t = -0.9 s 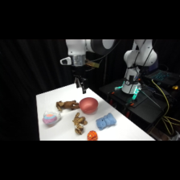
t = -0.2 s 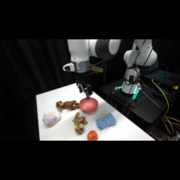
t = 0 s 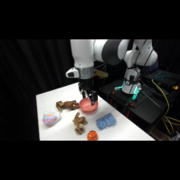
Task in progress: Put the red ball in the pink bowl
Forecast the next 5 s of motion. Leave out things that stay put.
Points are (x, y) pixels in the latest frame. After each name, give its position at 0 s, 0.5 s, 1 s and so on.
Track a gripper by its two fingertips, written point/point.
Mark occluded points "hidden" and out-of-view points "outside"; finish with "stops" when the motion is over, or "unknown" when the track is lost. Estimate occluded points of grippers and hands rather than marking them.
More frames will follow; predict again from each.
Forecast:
red-orange patterned ball: (92, 136) (92, 136) (92, 136) (92, 136) (93, 137) (92, 136) (88, 118) (86, 102) (90, 98) (93, 100) (90, 104)
gripper: (85, 98)/(93, 105) (92, 114)/(104, 122) (90, 127)/(102, 136) (88, 132)/(99, 140) (92, 135)/(98, 139) (92, 135)/(93, 136) (88, 119)/(89, 119) (87, 101)/(87, 102) (91, 98)/(91, 98) (93, 98)/(94, 99) (91, 96)/(94, 100)

